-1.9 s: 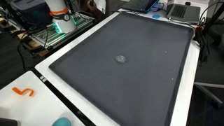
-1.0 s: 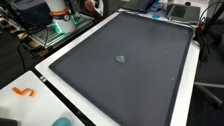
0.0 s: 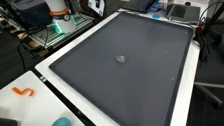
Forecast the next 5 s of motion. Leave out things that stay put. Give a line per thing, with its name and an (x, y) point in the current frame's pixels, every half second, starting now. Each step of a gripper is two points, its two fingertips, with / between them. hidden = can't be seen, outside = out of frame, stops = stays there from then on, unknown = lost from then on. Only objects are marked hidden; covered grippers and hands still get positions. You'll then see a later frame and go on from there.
white plastic scraper with markers: (96, 4) (101, 3) (105, 1) (111, 0) (125, 3) (135, 8) (140, 15) (142, 18) (140, 27) (139, 36) (139, 41)
gripper: (97, 8)/(98, 8) (97, 8)/(98, 8) (100, 6)/(100, 6) outside outside (140, 13)/(140, 13) (142, 18)/(142, 18) (144, 21)/(144, 21) (144, 29)/(144, 29) (141, 40)/(141, 40) (141, 45)/(141, 45)

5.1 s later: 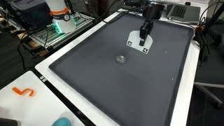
white plastic scraper with markers: (140, 42) (142, 43) (139, 45) (131, 48) (130, 47) (127, 45) (125, 48) (122, 54) (120, 58) stops
gripper: (141, 46)/(142, 45) (143, 47)/(144, 47) (140, 49)/(141, 49) (133, 52)/(133, 51) (132, 51)/(132, 51) (129, 48)/(130, 48) (125, 51)/(126, 50) (122, 57)/(123, 56) (120, 60)/(120, 60) (118, 62)/(118, 61) (117, 62)/(118, 61)

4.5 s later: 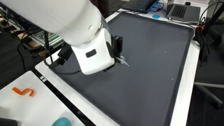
white plastic scraper with markers: (118, 59) (118, 58) (119, 56) (123, 48) (125, 39) (127, 29) (131, 21) (132, 16) (131, 19) (126, 32) (122, 45)
gripper: (118, 62)/(118, 61) (117, 62)/(118, 61) (120, 59)/(120, 58) (125, 52)/(126, 52) (128, 43)/(128, 42) (129, 33)/(129, 33) (134, 25)/(134, 24) (135, 20)/(135, 19) (135, 20)/(135, 20) (129, 36)/(129, 35) (124, 48)/(124, 48)

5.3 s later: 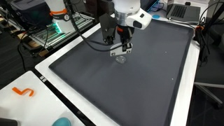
white plastic scraper with markers: (121, 49) (123, 51) (124, 51) (124, 52) (123, 54) (122, 54) (120, 55) (117, 56) (114, 57) (111, 59) (108, 60)
clear gel blob: (120, 59) (120, 59) (120, 59) (120, 59) (120, 60) (120, 60) (120, 60) (119, 61) (118, 61) (117, 62) (116, 62)
gripper: (124, 51)/(124, 51) (125, 52)/(125, 52) (126, 52)/(126, 52) (127, 53)/(127, 52) (126, 55)/(126, 55) (124, 56)/(124, 55) (123, 56)/(123, 56) (121, 57)/(120, 57) (118, 58)/(118, 58) (115, 60)/(115, 60) (111, 62)/(111, 61)

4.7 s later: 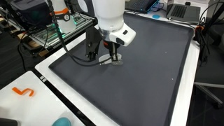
white plastic scraper with markers: (110, 59) (107, 60) (103, 61) (100, 62) (99, 63) (101, 63) (107, 62) (114, 62) (116, 57) (116, 48) (116, 43)
gripper: (113, 61)/(113, 60) (111, 62)/(110, 62) (107, 64)/(107, 63) (103, 65)/(103, 65) (102, 66)/(102, 65) (104, 65)/(104, 64) (114, 66)/(114, 65) (120, 65)/(120, 65) (120, 60)/(120, 60) (120, 50)/(120, 49) (120, 46)/(120, 46)

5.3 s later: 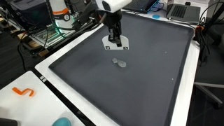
white plastic scraper with markers: (115, 43) (120, 38) (125, 33) (129, 30) (132, 33) (134, 35) (137, 35) (139, 36) (141, 37) (139, 40) (136, 44)
gripper: (119, 46)/(120, 46) (126, 40)/(126, 40) (129, 34)/(129, 34) (132, 34)/(132, 34) (134, 37)/(134, 37) (137, 39)/(137, 39) (139, 39)/(139, 39) (142, 40)/(143, 40) (144, 41)/(144, 41) (142, 44)/(142, 44) (138, 48)/(139, 48)

